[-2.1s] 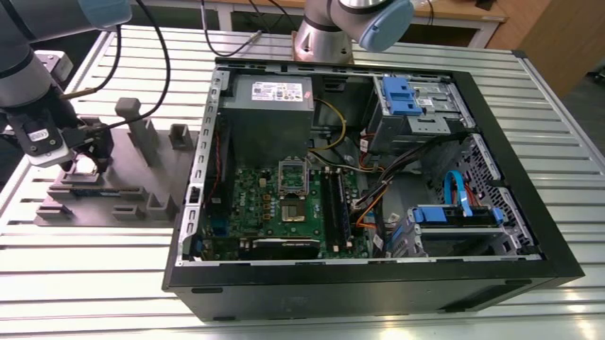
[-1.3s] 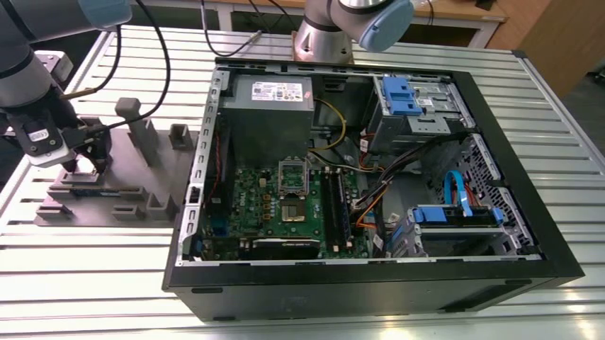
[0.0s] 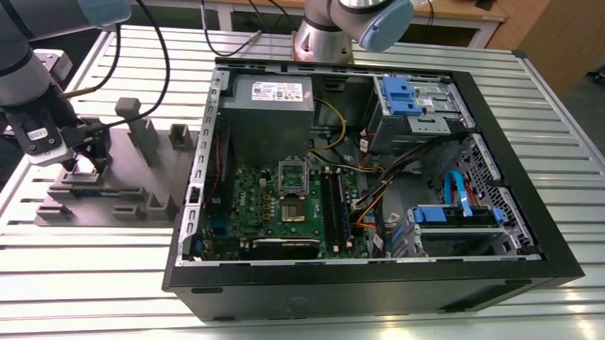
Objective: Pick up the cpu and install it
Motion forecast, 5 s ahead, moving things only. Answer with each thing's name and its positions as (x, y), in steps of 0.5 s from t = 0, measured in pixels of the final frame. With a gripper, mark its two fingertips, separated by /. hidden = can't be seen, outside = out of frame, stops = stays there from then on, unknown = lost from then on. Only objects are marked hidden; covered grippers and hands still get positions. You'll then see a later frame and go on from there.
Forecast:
square silver CPU chip: (86, 165) (86, 165) (86, 165) (86, 165) (85, 164) (85, 163) (83, 160) (81, 158) (79, 156) stops
gripper: (103, 171)/(75, 171) (102, 171)/(74, 171) (102, 171)/(74, 171) (102, 171)/(75, 171) (100, 172)/(77, 172) (100, 171)/(77, 171) (98, 169)/(75, 169) (96, 166)/(72, 166) (93, 162)/(69, 162) stops

